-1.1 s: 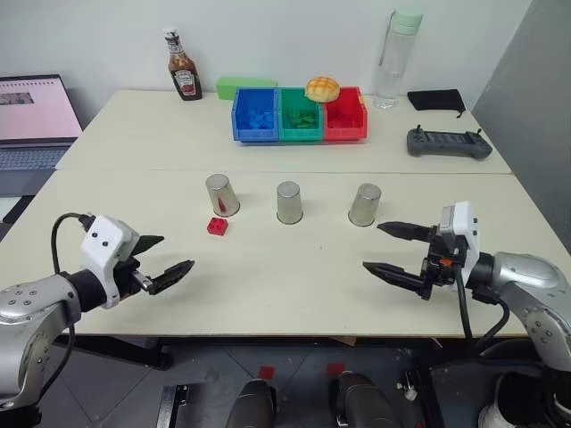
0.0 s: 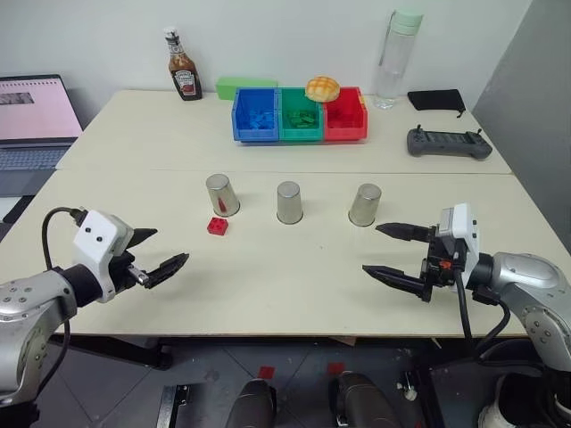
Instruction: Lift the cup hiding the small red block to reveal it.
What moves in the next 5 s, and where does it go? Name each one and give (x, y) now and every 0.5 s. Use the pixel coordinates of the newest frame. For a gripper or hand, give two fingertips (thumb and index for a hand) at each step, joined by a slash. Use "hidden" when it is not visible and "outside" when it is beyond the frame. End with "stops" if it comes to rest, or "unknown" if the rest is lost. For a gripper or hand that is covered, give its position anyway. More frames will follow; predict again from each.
steel cup: (223, 195) (223, 195) (223, 195) (223, 195) (215, 208) (218, 218) (251, 214) (285, 209) (289, 209) stops
steel cup: (289, 202) (289, 202) (289, 202) (289, 202) (289, 202) (280, 203) (247, 204) (213, 205) stops
left gripper: (189, 254)/(158, 230) (193, 254)/(161, 229) (191, 251)/(160, 227) (192, 251)/(161, 228) (193, 249)/(161, 225) (193, 248)/(162, 223) (195, 250)/(165, 224) (197, 252)/(167, 225) (207, 255)/(181, 225) (216, 252)/(191, 221) (217, 252)/(193, 220)
right gripper: (361, 267)/(375, 227) (364, 275)/(377, 235) (365, 276)/(376, 236) (364, 277)/(375, 235) (363, 278)/(374, 236) (360, 276)/(372, 235) (350, 268)/(363, 229) (339, 261)/(354, 224) (309, 237)/(328, 208) (281, 217)/(300, 196) (270, 209)/(290, 194)
hand on the left: outside outside outside (504, 161)/(492, 152) (321, 192)/(299, 173) (224, 228)/(196, 200) outside outside outside outside outside

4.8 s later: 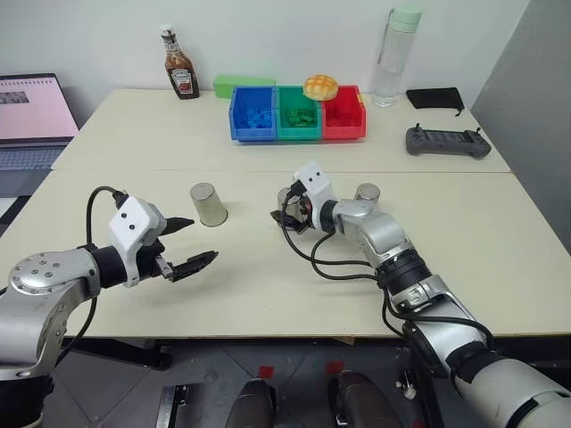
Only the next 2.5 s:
steel cup: (289, 209) (290, 207) (307, 185) (314, 196) (321, 207) (325, 213)
left gripper: (219, 252)/(194, 220) (216, 251)/(192, 219) (220, 248)/(196, 217) (215, 245)/(189, 215) (209, 243)/(183, 214) (206, 244)/(178, 215)
right gripper: (269, 213)/(290, 195) (271, 205)/(289, 192) (289, 183)/(309, 170) (304, 199)/(324, 179) (319, 215)/(339, 187) (333, 247)/(352, 212)

